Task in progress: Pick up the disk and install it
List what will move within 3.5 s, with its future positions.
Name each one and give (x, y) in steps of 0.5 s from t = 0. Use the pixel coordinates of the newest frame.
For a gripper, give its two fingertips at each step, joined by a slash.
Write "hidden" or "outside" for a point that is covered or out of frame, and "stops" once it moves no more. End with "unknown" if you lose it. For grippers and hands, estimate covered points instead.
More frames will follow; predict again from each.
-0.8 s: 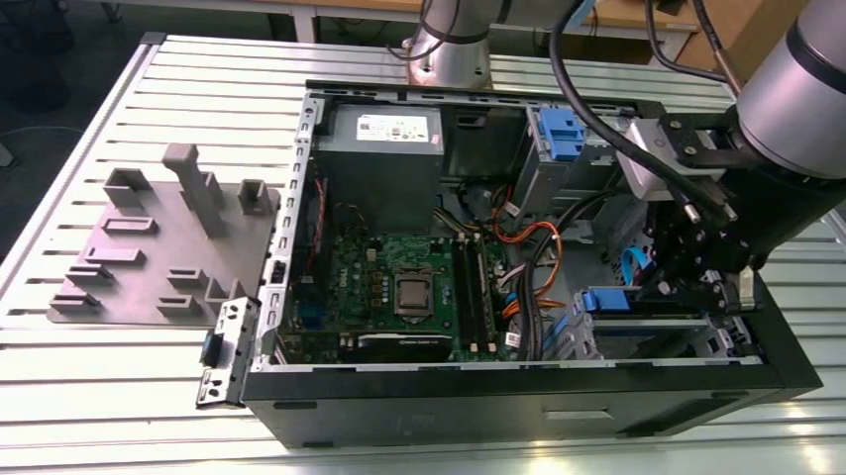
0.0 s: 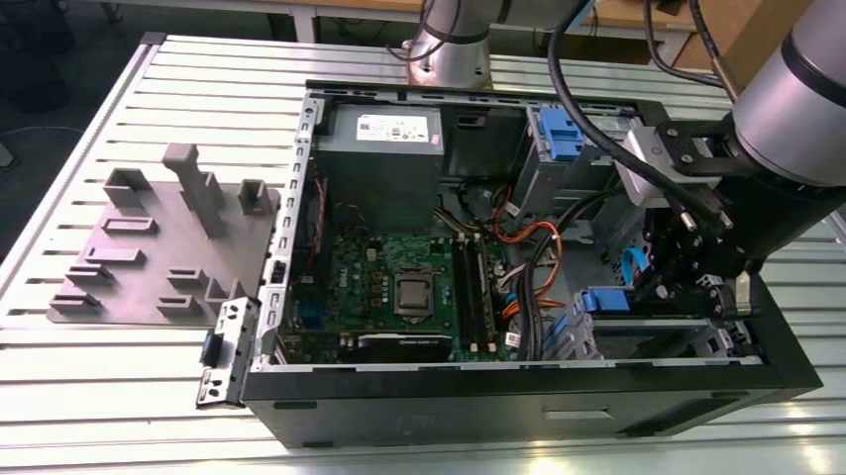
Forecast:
gripper: (648, 290)/(650, 296) (647, 291)/(649, 297) (647, 291)/(649, 298) (649, 284)/(654, 298) (657, 275)/(663, 289) (667, 265)/(673, 279) (668, 265)/(673, 278) (670, 271)/(671, 271)

